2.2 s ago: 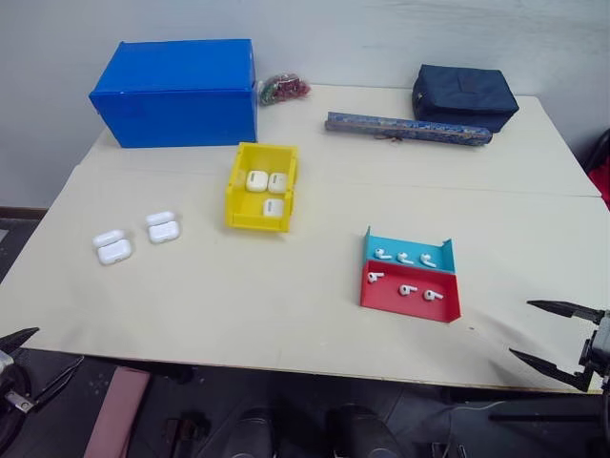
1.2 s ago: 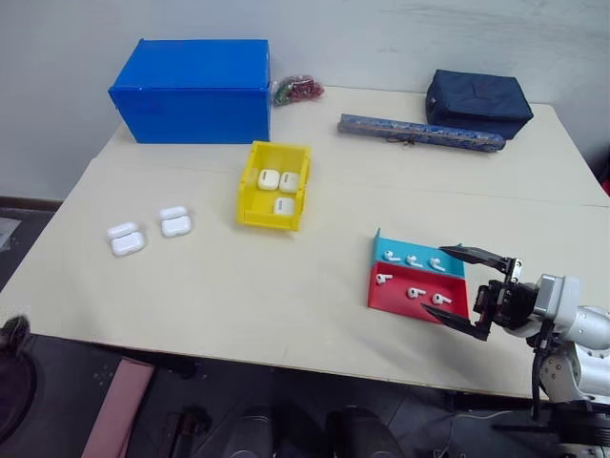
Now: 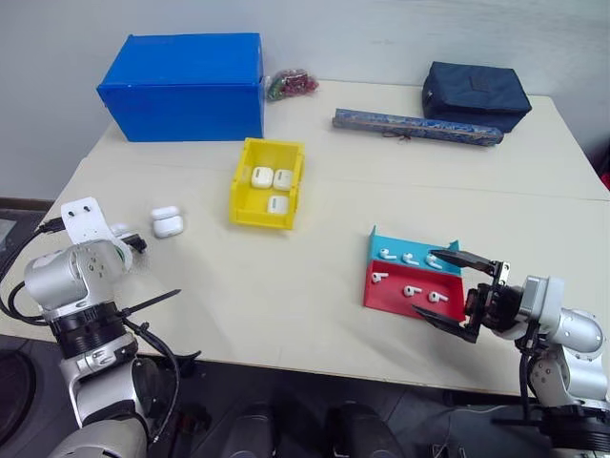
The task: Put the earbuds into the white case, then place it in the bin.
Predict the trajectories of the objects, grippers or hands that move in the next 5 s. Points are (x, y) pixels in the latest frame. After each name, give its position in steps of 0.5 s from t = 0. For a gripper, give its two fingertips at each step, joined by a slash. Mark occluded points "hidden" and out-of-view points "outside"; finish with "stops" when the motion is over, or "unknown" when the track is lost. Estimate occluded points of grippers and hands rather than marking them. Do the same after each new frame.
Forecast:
white earbud charging case: (121, 239) (120, 238) (118, 237) (175, 231) (311, 234) (336, 281) (333, 296) (332, 300) stops
left gripper: (100, 250)/(141, 241) (104, 246)/(138, 239) (103, 246)/(136, 238) (163, 235)/(195, 241) (303, 222)/(329, 265) (329, 263)/(350, 313) (328, 276)/(347, 326) (327, 279)/(345, 329) stops
right gripper: (429, 251)/(411, 305) (428, 261)/(413, 316) (436, 270)/(419, 322) (479, 289)/(458, 337) (541, 315)/(516, 356) (474, 287)/(461, 319) (438, 283)/(433, 304) (437, 285)/(431, 302) stops

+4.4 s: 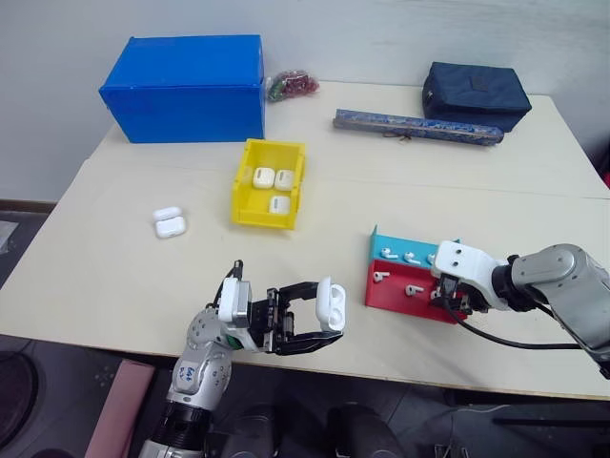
white earbud charging case: (331, 305) (332, 304) (335, 302) (344, 295) (348, 267) (349, 268) (349, 269) (345, 269) (318, 278) stops
white earbud: (438, 296) (438, 296) (435, 292) (416, 265) (390, 229) (370, 245) (361, 256) (355, 260) (326, 269) stops
left gripper: (326, 284)/(343, 333) (327, 283)/(345, 331) (330, 281)/(348, 331) (338, 274)/(356, 327) (341, 252)/(360, 302) (343, 254)/(363, 302) (343, 254)/(363, 302) (339, 253)/(359, 302) (313, 261)/(330, 306) stops
right gripper: (436, 288)/(430, 302) (437, 290)/(432, 301) (434, 286)/(430, 297) (414, 257)/(410, 273) (383, 218)/(378, 237) (365, 233)/(360, 252) (362, 240)/(357, 268) (368, 233)/(360, 282) (524, 272)/(498, 315) (513, 280)/(488, 308) (464, 259)/(448, 280)

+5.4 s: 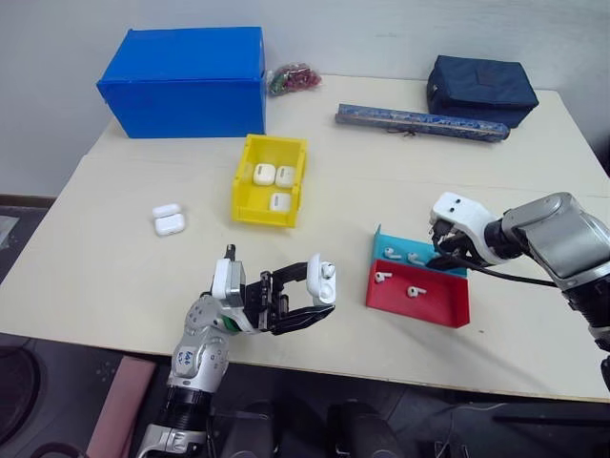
white earbud charging case: (321, 281) (324, 279) (321, 278) (321, 277) (321, 277) (320, 277) (320, 276) (320, 276) (320, 275) (322, 273) (326, 266)
white earbud: (328, 271) (331, 268) (328, 268) (328, 267) (328, 267) (327, 267) (327, 266) (327, 265) (327, 264) (328, 263) (332, 256)
white earbud: (415, 259) (416, 258) (415, 257) (416, 257) (414, 257) (412, 258) (411, 257) (411, 257) (411, 257) (416, 243) (413, 215)
white earbud: hidden (439, 260) hidden hidden hidden (439, 273) stops
left gripper: (317, 264)/(335, 307) (320, 262)/(338, 305) (317, 261)/(336, 304) (317, 260)/(335, 303) (317, 260)/(335, 303) (316, 260)/(335, 303) (316, 260)/(335, 302) (316, 260)/(335, 302) (316, 259)/(335, 301) (317, 257)/(336, 299) (321, 251)/(340, 293)
right gripper: (435, 247)/(425, 264) (441, 251)/(434, 264) (437, 249)/(428, 263) (437, 252)/(431, 263) (437, 255)/(433, 264) (416, 245)/(406, 260) (417, 247)/(407, 260) (411, 247)/(402, 260) (412, 250)/(404, 261) (416, 239)/(410, 248) (410, 212)/(406, 222)

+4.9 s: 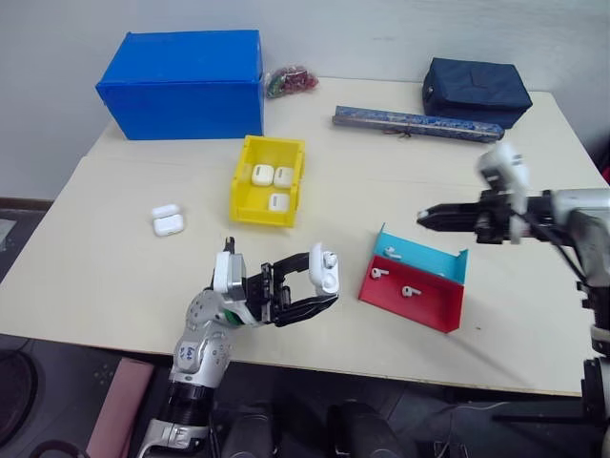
white earbud charging case: (324, 269) (333, 254) (337, 245) (339, 243) (337, 242) (331, 248) (340, 246) (341, 244) (345, 248) stops
white earbud: (330, 260) (339, 244) (344, 236) (345, 234) (342, 230) (336, 233) (347, 228) (348, 225) (354, 228) stops
white earbud: (423, 215) (371, 218) (359, 240) (348, 244) (344, 249) (339, 254) (348, 254) (348, 255) (352, 260) stops
left gripper: (319, 254)/(338, 296) (328, 239)/(347, 281) (332, 232)/(353, 272) (333, 232)/(355, 270) (331, 230)/(352, 268) (327, 235)/(343, 271) (336, 231)/(353, 270) (335, 228)/(356, 271) (339, 231)/(360, 277) stops
right gripper: (421, 212)/(417, 221) (367, 213)/(362, 226) (357, 235)/(353, 249) (346, 237)/(342, 252) (340, 234)/(337, 266) (375, 228)/(372, 257) (380, 223)/(378, 237) (382, 207)/(381, 212) (372, 206)/(371, 211) (367, 221)/(366, 225) (363, 231)/(362, 236)

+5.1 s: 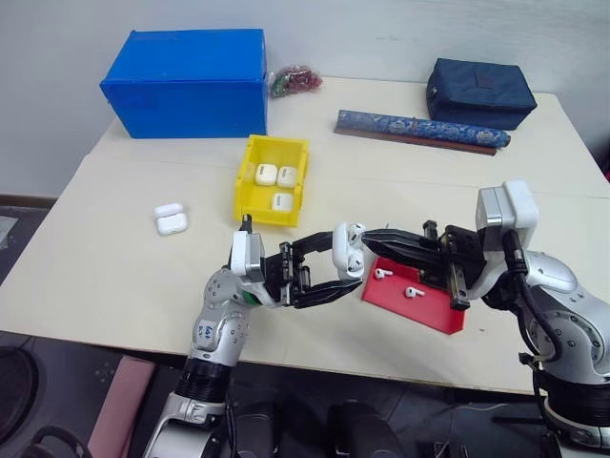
white earbud charging case: (348, 251) (347, 251) (347, 251) (348, 250) (347, 251) (349, 252) (349, 251) (349, 251) (343, 253) (333, 260) (342, 264)
left gripper: (343, 235)/(363, 281) (342, 236)/(361, 281) (343, 235)/(362, 280) (343, 235)/(363, 280) (342, 235)/(361, 281) (344, 236)/(363, 281) (344, 235)/(363, 280) (344, 235)/(363, 280) (338, 237)/(355, 280) (331, 243)/(341, 281) (341, 247)/(350, 285)
right gripper: (362, 233)/(361, 238) (368, 217)/(366, 221) (365, 223)/(363, 227) (362, 229)/(360, 233) (376, 211)/(375, 216) (356, 220)/(354, 225) (360, 210)/(358, 215) (354, 219)/(353, 224) (364, 225)/(362, 231) (383, 236)/(382, 241) (375, 245)/(374, 250)

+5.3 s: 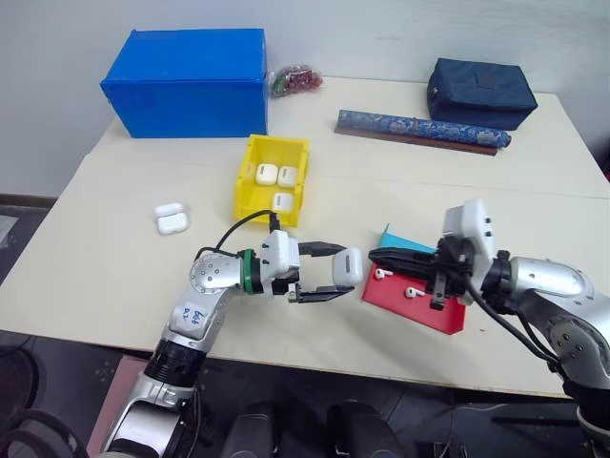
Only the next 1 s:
white earbud charging case: (348, 267) (279, 174) (262, 169)
left gripper: (347, 249)/(355, 287) (270, 166)/(293, 188) (255, 146)/(285, 168)
right gripper: (370, 251)/(369, 256) (459, 226)/(427, 260) (479, 223)/(437, 263)

